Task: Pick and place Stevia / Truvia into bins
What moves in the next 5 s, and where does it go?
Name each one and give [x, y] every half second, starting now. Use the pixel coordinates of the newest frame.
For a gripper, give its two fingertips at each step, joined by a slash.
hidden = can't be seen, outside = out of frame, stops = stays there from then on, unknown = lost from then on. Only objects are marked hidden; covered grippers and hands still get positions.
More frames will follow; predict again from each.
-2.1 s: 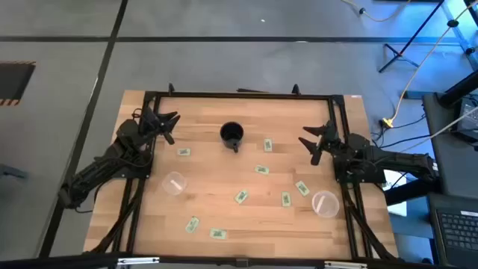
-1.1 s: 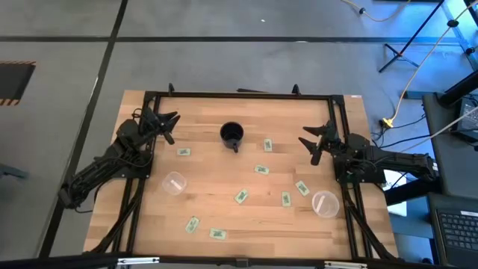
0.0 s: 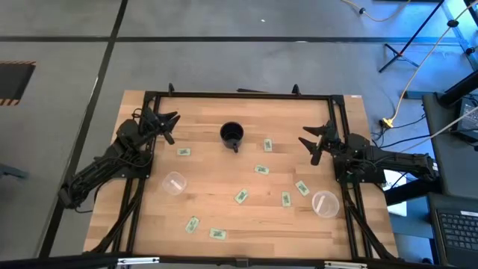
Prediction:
robot's right gripper: [298, 138]/[303, 128] [299, 137]/[303, 128] [299, 136]/[302, 129] [299, 136]/[302, 129] [301, 135]/[304, 126] [292, 134]/[298, 125] [275, 132]/[282, 125] [269, 135]/[276, 130] [266, 142]/[273, 137] [266, 145]/[271, 140] [268, 146]/[272, 142]

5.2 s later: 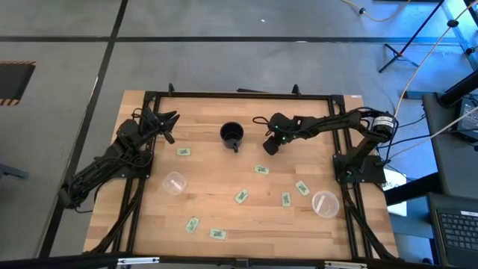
robot's right gripper: [269, 145]/[272, 142] [271, 144]/[272, 142] [272, 142]/[272, 142] [285, 147]/[285, 147] [318, 180]/[318, 180] [328, 203]/[328, 203] [331, 203]/[331, 203] [330, 203]/[332, 202] [333, 196]/[339, 195] [317, 182]/[321, 179] [299, 180]/[301, 176]

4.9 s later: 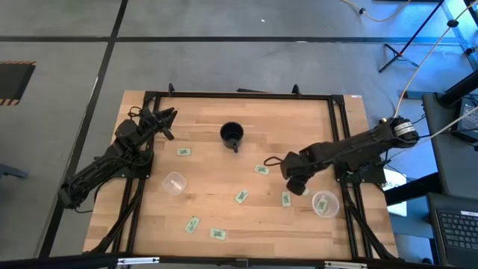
robot's right gripper: [298, 179]/[300, 174] [298, 183]/[301, 179] [298, 183]/[301, 180] [300, 185]/[302, 182] [301, 183]/[301, 183] [306, 186]/[306, 186] [321, 200]/[322, 200] [324, 198]/[324, 198] [323, 198]/[324, 197] [327, 197]/[332, 194] [304, 189]/[308, 184]

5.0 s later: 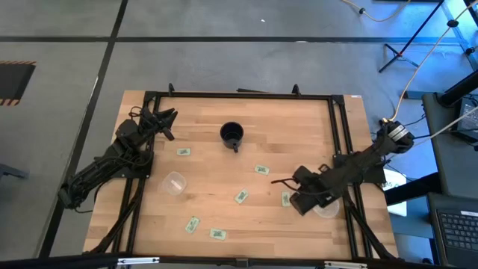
robot's right gripper: [304, 189]/[308, 184] [290, 192]/[293, 187] [286, 197]/[289, 192] [288, 197]/[290, 194] [289, 194]/[289, 194] [289, 192]/[289, 192] [289, 192]/[289, 192] [288, 194]/[290, 192] [288, 192]/[289, 192] [287, 187]/[287, 187] [310, 189]/[310, 189]

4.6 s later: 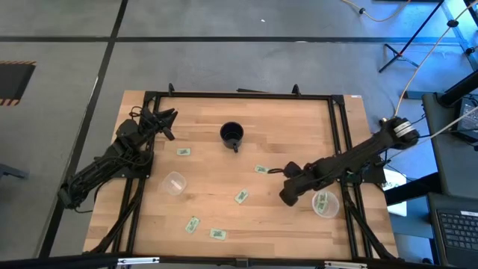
robot's right gripper: [289, 187]/[289, 187] [318, 191]/[318, 191] [327, 199]/[327, 199] [324, 202]/[325, 202] [324, 203]/[327, 201] [317, 197]/[321, 194] [289, 172]/[293, 168] [269, 169]/[273, 165] [267, 168]/[270, 165] [267, 171]/[270, 168] [271, 172]/[273, 170]

